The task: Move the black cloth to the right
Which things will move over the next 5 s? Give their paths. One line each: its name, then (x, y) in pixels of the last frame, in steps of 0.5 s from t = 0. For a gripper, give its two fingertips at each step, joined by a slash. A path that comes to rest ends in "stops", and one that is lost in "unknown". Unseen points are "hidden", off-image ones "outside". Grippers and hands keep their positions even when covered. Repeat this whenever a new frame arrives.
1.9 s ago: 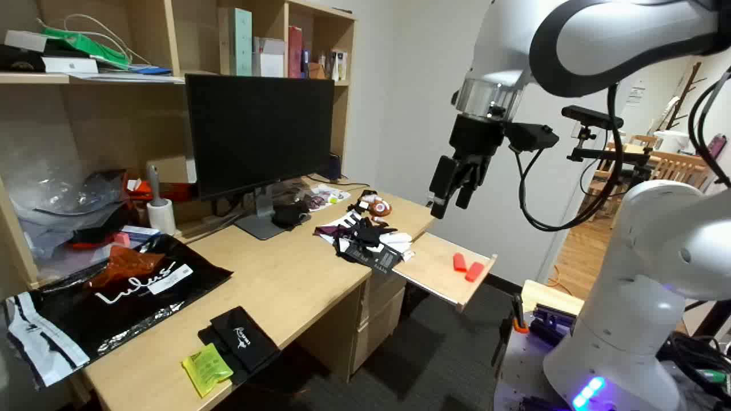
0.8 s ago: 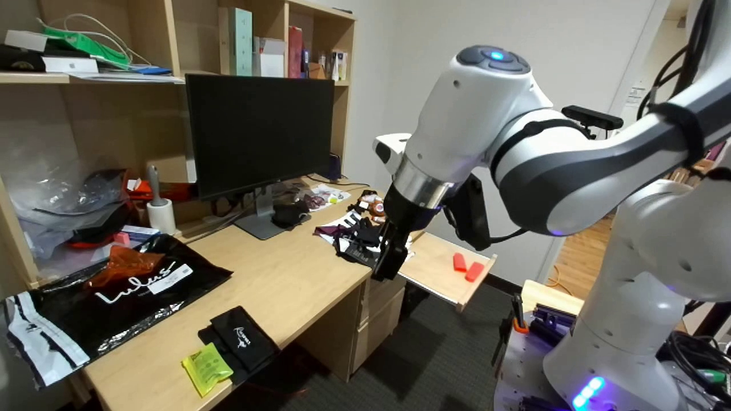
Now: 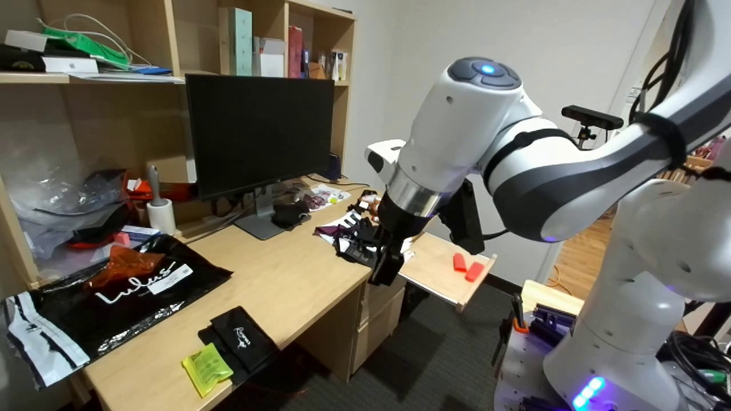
black cloth with white logo: (240, 342) (240, 342) (240, 342) (240, 342) (240, 342) (239, 339) (240, 332) (244, 329) stops
gripper: (378, 239)/(372, 280) (322, 258)/(327, 306) (301, 274)/(308, 323) (281, 335)/(286, 383) (251, 347)/(255, 395) (247, 338)/(248, 370) (256, 343)/(256, 352) (260, 341)/(260, 345) (286, 304)/(285, 307) (297, 297)/(289, 309) (288, 305)/(277, 341)

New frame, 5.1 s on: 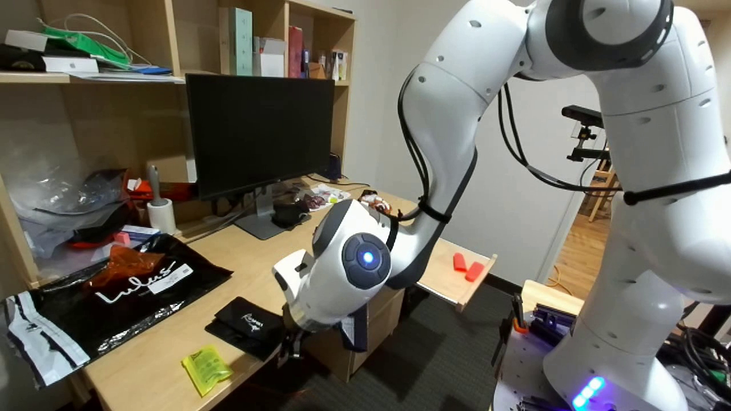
gripper: (286, 309)/(278, 352) (278, 324)/(283, 368) (270, 333)/(279, 375) (266, 345)/(275, 379) (267, 354)/(270, 368) (262, 356)/(262, 359) (254, 331)/(254, 334) (278, 328)/(277, 350) (286, 314)/(295, 355) (279, 313)/(292, 352) (275, 324)/(285, 350)

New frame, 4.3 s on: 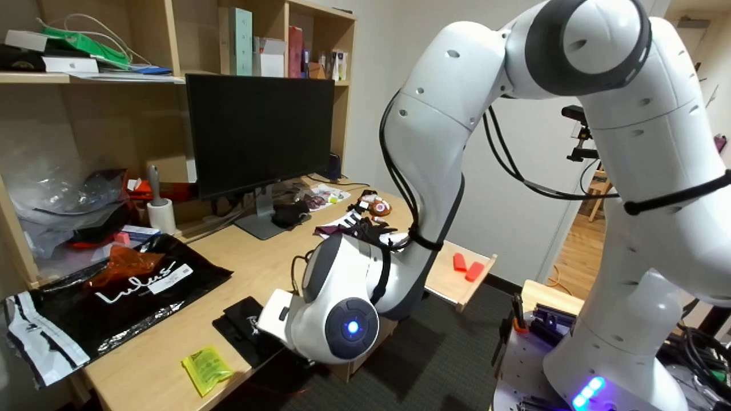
black cloth with white logo: (251, 331) (251, 330) (250, 329) (252, 325) (267, 315) (294, 305) (308, 301) stops
gripper: (281, 309)/(293, 349) (275, 321)/(288, 353) (276, 330)/(281, 343) (278, 331)/(278, 333) (295, 303)/(295, 305) (321, 301)/(321, 303) (331, 274)/(330, 275) (320, 258)/(319, 259) (322, 259)/(319, 261) (343, 300)/(341, 314) (357, 295)/(363, 321)

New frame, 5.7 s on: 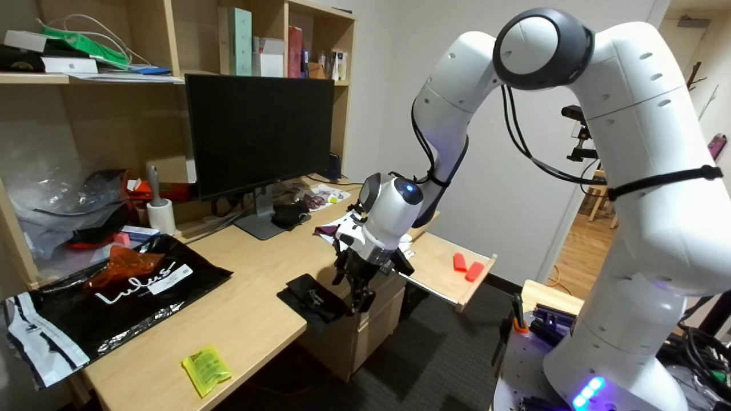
black cloth with white logo: (312, 301) (312, 301) (312, 301) (312, 301) (312, 300) (312, 299) (314, 298) (316, 297) (316, 296) (319, 294) (323, 291)
gripper: (336, 285)/(348, 313) (333, 285)/(347, 314) (314, 308)/(335, 339) (310, 306)/(329, 338) (321, 305)/(337, 334) (291, 313)/(300, 332) (324, 308)/(338, 339) (317, 309)/(331, 342) (310, 299)/(321, 332) (323, 283)/(331, 314) (326, 289)/(330, 307)

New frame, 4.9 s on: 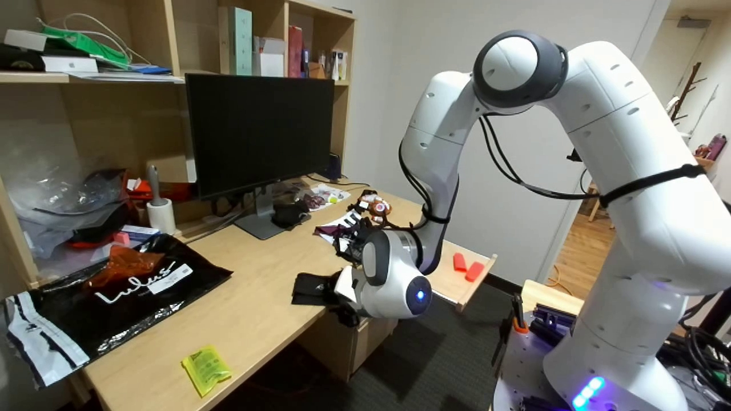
black cloth with white logo: (323, 291) (324, 293) (324, 293) (324, 293) (324, 293) (324, 293) (324, 294) (322, 296) (320, 298) (316, 301) (313, 305)
gripper: (326, 289)/(331, 308) (327, 290)/(331, 308) (330, 287)/(336, 304) (347, 288)/(356, 307) (335, 289)/(347, 320) (338, 293)/(349, 324) (339, 287)/(347, 312) (341, 294)/(343, 305) (337, 305)/(337, 306) (329, 290)/(329, 291) (332, 323)/(332, 323)

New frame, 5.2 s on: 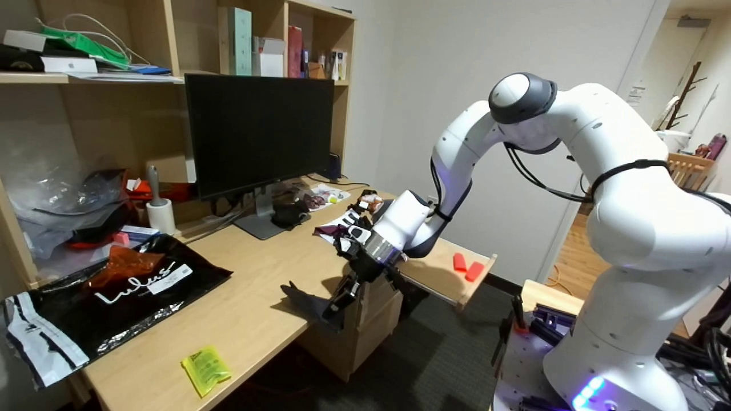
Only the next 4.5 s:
black cloth with white logo: (312, 306) (300, 296) (289, 287) (317, 275) (312, 279) (308, 282) stops
gripper: (327, 315)/(327, 316) (318, 318)/(318, 318) (303, 295)/(302, 295) (324, 284)/(323, 284) (316, 291)/(313, 294) (310, 282)/(302, 286) (308, 300)/(306, 303) (322, 292)/(318, 301) (337, 251)/(326, 264) (375, 247)/(362, 263)

